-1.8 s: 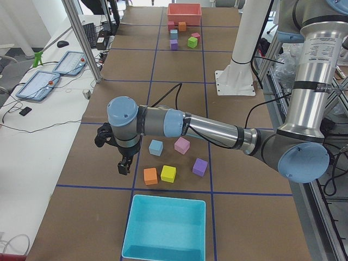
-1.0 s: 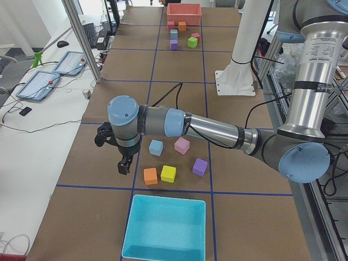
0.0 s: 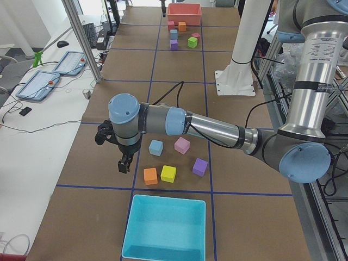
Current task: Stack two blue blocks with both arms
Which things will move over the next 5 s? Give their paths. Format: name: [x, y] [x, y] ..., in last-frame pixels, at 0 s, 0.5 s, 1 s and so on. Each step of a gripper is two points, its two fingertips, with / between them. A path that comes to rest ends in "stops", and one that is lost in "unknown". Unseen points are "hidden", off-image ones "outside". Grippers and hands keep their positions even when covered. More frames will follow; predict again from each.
robot's right gripper: [164, 18]/[163, 13] [170, 25]/[169, 20] [173, 29]/[172, 24] [173, 33]/[172, 28] [173, 34]/[172, 29] [173, 35]/[172, 30] [173, 36]/[172, 31] [174, 38]/[173, 34] [173, 38]/[173, 35] [172, 38]/[172, 35] [165, 33]/[165, 30]

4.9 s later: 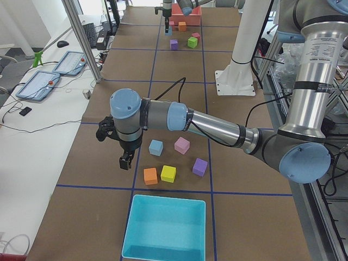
light blue block: [168, 30] [167, 42] [167, 53] [167, 69] [167, 73] [167, 76] stops
robot's left gripper: [129, 166]/[137, 147] [129, 167]/[137, 148] [129, 168]/[137, 148] [129, 169]/[138, 149] [129, 169]/[138, 150] [129, 169]/[138, 150] [129, 169]/[138, 149] [128, 167]/[136, 147] [124, 151]/[131, 133] [126, 139]/[133, 124] [126, 141]/[133, 127]
robot's right gripper: [167, 33]/[167, 31] [162, 37]/[162, 34] [166, 57]/[166, 53] [166, 73]/[167, 68] [166, 79]/[167, 75] [166, 80]/[166, 76] [166, 81]/[167, 76] [165, 81]/[166, 73] [148, 58]/[149, 52] [140, 20]/[141, 15] outside

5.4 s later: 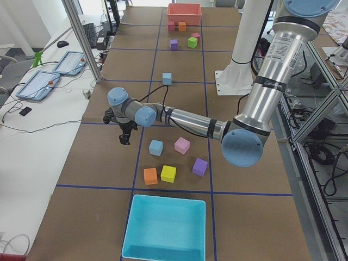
light blue block: [156, 147] [156, 147] [156, 147] [156, 147] [156, 147] [156, 147] [156, 147] [156, 148] [155, 143] [153, 128] [151, 113]
robot's left gripper: [128, 144]/[136, 131] [138, 149]/[144, 136] [144, 152]/[150, 138] [147, 149]/[153, 136] [148, 150]/[154, 138] [152, 153]/[157, 141] [153, 155]/[158, 142] [155, 155]/[158, 145] [155, 154]/[158, 146] [156, 152]/[159, 144] [152, 130]/[154, 122]

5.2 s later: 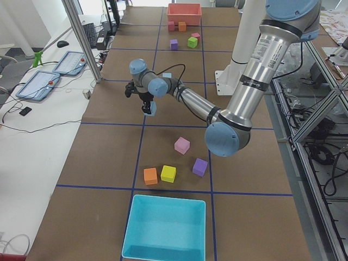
light blue block: [150, 108] [153, 93] [156, 77] [158, 67] [160, 69] [163, 70] [165, 71] stops
robot's left gripper: [150, 114]/[152, 107] [156, 87]/[156, 81] [161, 75]/[161, 69] [159, 72]/[158, 67] [160, 74]/[160, 69] [164, 76]/[165, 70] [165, 77]/[166, 71] [167, 77]/[167, 72] [167, 76]/[167, 71] stops

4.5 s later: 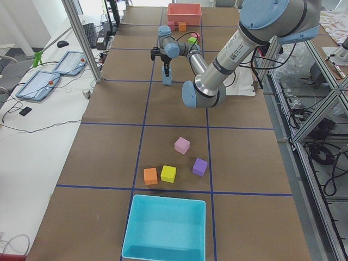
robot's left gripper: [167, 76]/[168, 71] [168, 77]/[168, 69] [165, 70]/[166, 61] [151, 75]/[154, 64] [138, 105]/[144, 92] [133, 133]/[141, 118] [130, 150]/[138, 134] [123, 165]/[133, 148] [121, 169]/[132, 152] stops

